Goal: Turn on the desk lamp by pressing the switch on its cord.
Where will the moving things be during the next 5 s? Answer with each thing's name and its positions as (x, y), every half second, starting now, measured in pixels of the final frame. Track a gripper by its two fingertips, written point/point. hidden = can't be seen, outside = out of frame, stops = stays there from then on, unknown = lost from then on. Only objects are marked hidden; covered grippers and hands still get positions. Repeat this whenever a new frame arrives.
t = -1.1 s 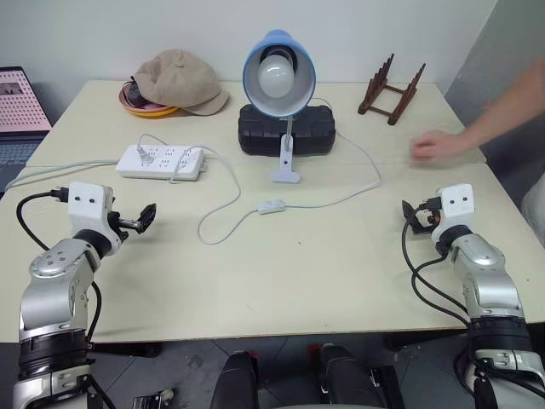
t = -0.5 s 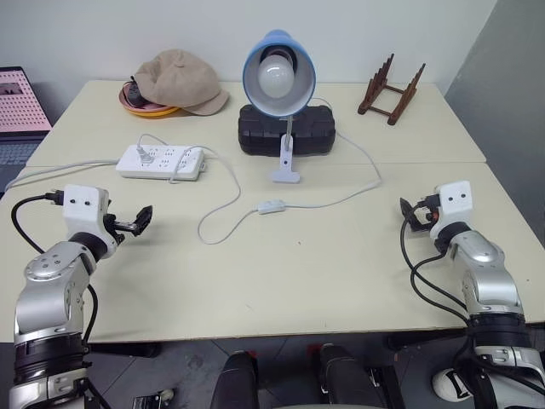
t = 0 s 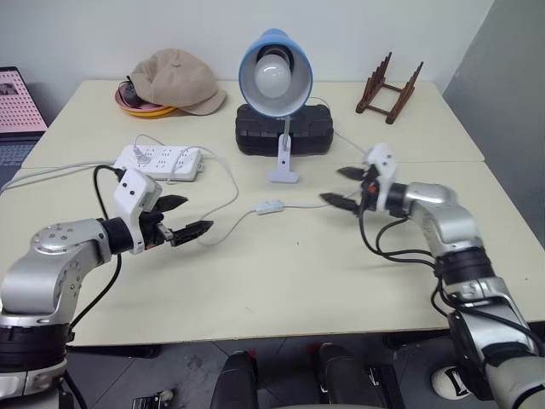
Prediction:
white inline cord switch: (270, 207) (270, 207) (269, 207) (267, 208) (280, 202) (296, 191) (291, 193) (287, 200) (285, 205) (282, 205) (277, 204)
left gripper: (214, 222)/(188, 199) (223, 234)/(201, 207) (216, 235)/(190, 208) (215, 232)/(188, 206) (231, 229)/(214, 213) (267, 218)/(265, 217) (288, 208)/(286, 207) (288, 207)/(287, 204) (285, 207)/(286, 203) (281, 209)/(283, 205) (271, 216)/(265, 208)
right gripper: (319, 195)/(336, 170) (257, 223)/(268, 199) (263, 222)/(274, 200) (268, 220)/(276, 203) (285, 211)/(291, 199) (301, 202)/(308, 187) (297, 204)/(303, 188) (294, 211)/(299, 194) (291, 216)/(296, 199) (288, 216)/(293, 199) (285, 215)/(290, 199)

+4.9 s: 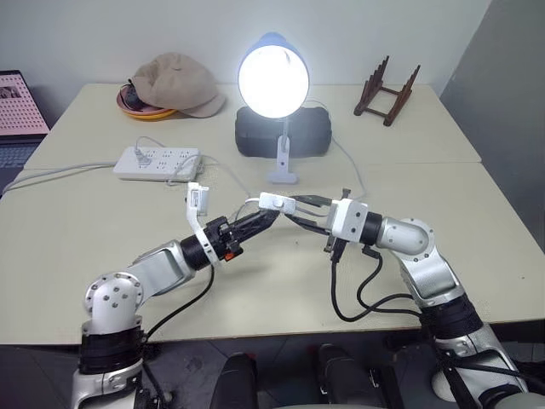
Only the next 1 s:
white inline cord switch: (277, 203) (280, 211) (284, 217)
left gripper: (279, 212)/(277, 209) (237, 231)/(216, 206) (217, 233)/(194, 202)
right gripper: (284, 214)/(289, 197) (288, 222)/(293, 207) (297, 231)/(304, 207)

